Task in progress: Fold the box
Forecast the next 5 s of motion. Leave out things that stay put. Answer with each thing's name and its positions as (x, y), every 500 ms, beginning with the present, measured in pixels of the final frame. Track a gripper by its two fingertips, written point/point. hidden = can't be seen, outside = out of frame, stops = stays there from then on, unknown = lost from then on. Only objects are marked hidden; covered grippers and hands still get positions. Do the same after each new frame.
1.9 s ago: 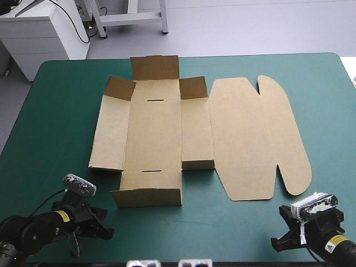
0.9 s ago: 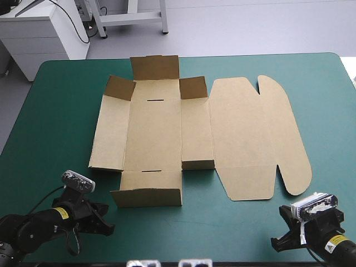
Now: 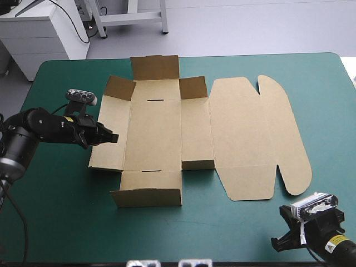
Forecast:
brown cardboard box: (200, 132) (200, 132) (200, 132) (200, 132) (202, 132) (213, 126) (228, 128) (222, 153) (208, 172) (203, 177) (200, 180)
left gripper: (111, 131)/(111, 137) (81, 132)/(80, 141) (84, 136)/(75, 145) (106, 139)/(95, 148) (118, 140)/(112, 146) (128, 123)/(127, 125) (152, 90)/(150, 91) (170, 86)/(169, 83) (175, 97)/(175, 93) (173, 106)/(173, 101) (172, 111)/(173, 106)

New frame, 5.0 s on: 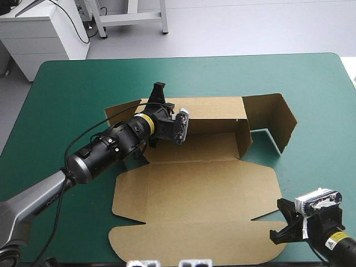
brown cardboard box: (200, 180) (199, 180) (198, 180) (197, 180) (195, 179) (192, 179) stops
left gripper: (172, 111)/(173, 106) (172, 113)/(173, 108) (172, 113)/(172, 108) (170, 111)/(170, 107) (167, 110)/(168, 106) (165, 109)/(165, 104) (161, 108)/(162, 103) (161, 108)/(161, 103) (160, 108)/(161, 103) (161, 109)/(161, 104) (164, 113)/(164, 107)
right gripper: (289, 215)/(291, 210) (293, 178)/(295, 174) (274, 116)/(274, 112) (256, 82)/(256, 78) (254, 90)/(254, 86) (253, 106)/(252, 101) (248, 118)/(246, 113) (235, 125)/(239, 120) (221, 131)/(233, 128) (216, 132)/(230, 130) (227, 125)/(234, 123)

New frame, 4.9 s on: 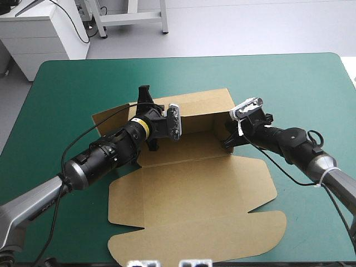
brown cardboard box: (189, 178) (196, 180) (199, 181) (201, 183) (203, 185) (204, 188) (219, 190) (217, 187) stops
left gripper: (162, 111)/(163, 107) (169, 118)/(168, 107) (157, 121)/(153, 108) (144, 123)/(138, 108) (111, 117)/(107, 111) (64, 104)/(65, 115) (62, 104)/(63, 116) (62, 108)/(62, 119) (62, 111)/(62, 121) (62, 111)/(62, 121) (68, 113)/(68, 122)
right gripper: (226, 125)/(234, 123) (229, 124)/(235, 122) (229, 124)/(234, 123) (228, 125)/(233, 123) (228, 126)/(234, 125) (229, 130)/(235, 128) (246, 135)/(251, 133) (240, 127)/(246, 126) (236, 123)/(249, 120) (238, 137)/(253, 134) (241, 143)/(249, 141)

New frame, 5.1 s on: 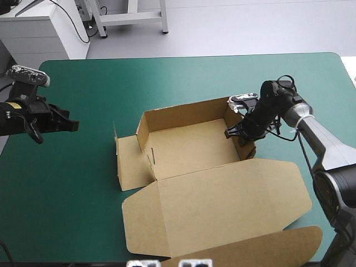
brown cardboard box: (215, 187) (226, 178) (232, 169) (226, 161) (225, 159) (230, 159) (224, 155) (218, 152) (211, 150) (202, 149) (194, 147)
left gripper: (68, 113)/(68, 122) (72, 118)/(72, 125) (78, 124)/(78, 130) (97, 129)/(97, 134) (125, 127)/(125, 131) (149, 119)/(149, 123) (153, 116)/(152, 120) (154, 113)/(151, 118) (155, 111)/(150, 117) (154, 107)/(146, 115) (146, 104)/(138, 111)
right gripper: (241, 144)/(249, 141) (258, 131)/(264, 129) (271, 120)/(276, 118) (273, 115)/(279, 113) (272, 114)/(277, 112) (268, 113)/(274, 111) (263, 109)/(268, 107) (255, 107)/(260, 106) (247, 107)/(252, 105) (239, 106)/(245, 105) (234, 106)/(240, 105)

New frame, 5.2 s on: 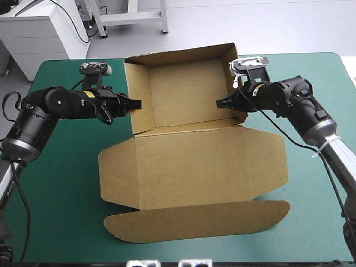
brown cardboard box: (191, 146) (191, 146) (190, 145) (189, 144) (193, 144) (188, 153) (182, 174) (188, 188) (194, 192) stops
left gripper: (138, 103)/(133, 108) (137, 104)/(132, 108) (140, 100)/(134, 107) (147, 96)/(134, 105) (148, 96)/(136, 103) (138, 101)/(132, 105) (135, 117)/(129, 119) (139, 134)/(133, 134) (144, 139)/(138, 139) (151, 137)/(138, 136) (154, 118)/(140, 119)
right gripper: (233, 106)/(238, 105) (233, 106)/(238, 105) (233, 106)/(239, 105) (232, 106)/(238, 105) (234, 107)/(239, 105) (230, 111)/(236, 110) (226, 128)/(232, 127) (229, 143)/(235, 142) (234, 146)/(239, 145) (229, 145)/(242, 143) (227, 139)/(245, 134)

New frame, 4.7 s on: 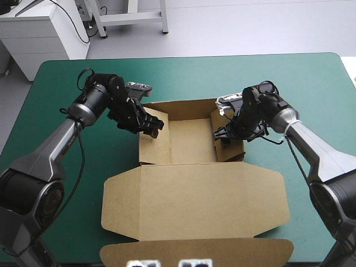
brown cardboard box: (195, 193) (195, 193) (195, 193) (195, 193) (194, 194) (213, 180) (269, 159) (305, 149) (309, 146) stops
left gripper: (155, 135)/(137, 133) (150, 104)/(140, 107) (109, 90)/(103, 103) (86, 169)/(79, 181) (75, 194)/(70, 207) (70, 205)/(66, 219) (71, 205)/(66, 219) (70, 205)/(66, 219) (70, 205)/(66, 218) (75, 204)/(70, 217) (83, 202)/(77, 215)
right gripper: (225, 144)/(244, 140) (228, 136)/(245, 129) (231, 132)/(247, 126) (230, 130)/(245, 124) (229, 135)/(238, 132) (238, 119)/(244, 117) (309, 102)/(313, 102) (353, 97)/(355, 99) (348, 94)/(355, 98) (326, 100)/(338, 101) (296, 109)/(310, 108)

